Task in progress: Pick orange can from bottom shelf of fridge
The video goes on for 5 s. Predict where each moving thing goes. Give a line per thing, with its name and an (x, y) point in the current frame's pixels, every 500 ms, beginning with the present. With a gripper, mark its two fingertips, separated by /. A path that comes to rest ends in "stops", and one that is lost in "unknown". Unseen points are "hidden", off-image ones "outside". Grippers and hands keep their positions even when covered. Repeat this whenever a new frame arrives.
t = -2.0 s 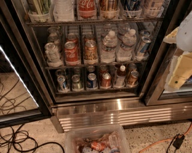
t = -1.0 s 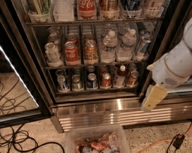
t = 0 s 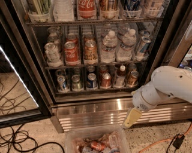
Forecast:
robot gripper: (124, 128)/(131, 93) (121, 128)/(129, 98) (117, 130)/(129, 105) (115, 135)/(133, 113) (116, 136)/(137, 116) (117, 134)/(139, 117) (118, 129)/(142, 117) (120, 125)/(147, 116) (121, 126)/(151, 117) (119, 126)/(148, 117) (118, 123)/(147, 115)

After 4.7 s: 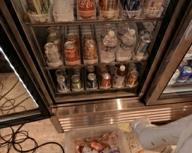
robot gripper: (119, 126)/(148, 117) (118, 121)/(147, 115) (116, 117)/(146, 113) (115, 114)/(145, 112) (114, 111)/(145, 110) (114, 108)/(145, 107) (114, 104)/(144, 105) (115, 99)/(143, 102) (119, 96)/(139, 98) (122, 94)/(139, 97) (124, 92)/(140, 96)

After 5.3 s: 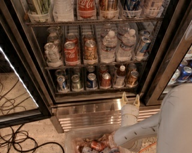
robot gripper: (124, 92)/(138, 95) (121, 93)/(135, 95) (120, 93)/(134, 94) (124, 88)/(137, 90) (124, 83)/(137, 85) (124, 83)/(137, 84) (125, 83)/(135, 84) (120, 85)/(139, 86) (121, 85)/(137, 86) (125, 83)/(133, 84) (127, 82)/(131, 82)

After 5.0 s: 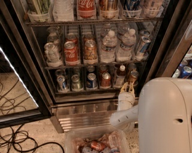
robot gripper: (127, 82)/(131, 82) (126, 80)/(135, 82) (126, 79)/(138, 81) (127, 78)/(138, 80) (126, 78)/(136, 79) (125, 78)/(137, 79) (123, 78)/(141, 80) (124, 78)/(140, 80) (126, 78)/(138, 80) (126, 78)/(138, 79) (128, 76)/(140, 78)

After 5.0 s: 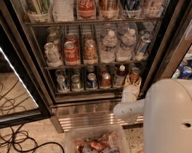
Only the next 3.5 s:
robot gripper: (128, 76)/(140, 78) (135, 72)/(142, 74) (141, 76)/(143, 77) (143, 81)/(145, 81) (143, 82)/(145, 82) (142, 81)/(147, 82) (138, 80)/(152, 83) (127, 82)/(162, 89)

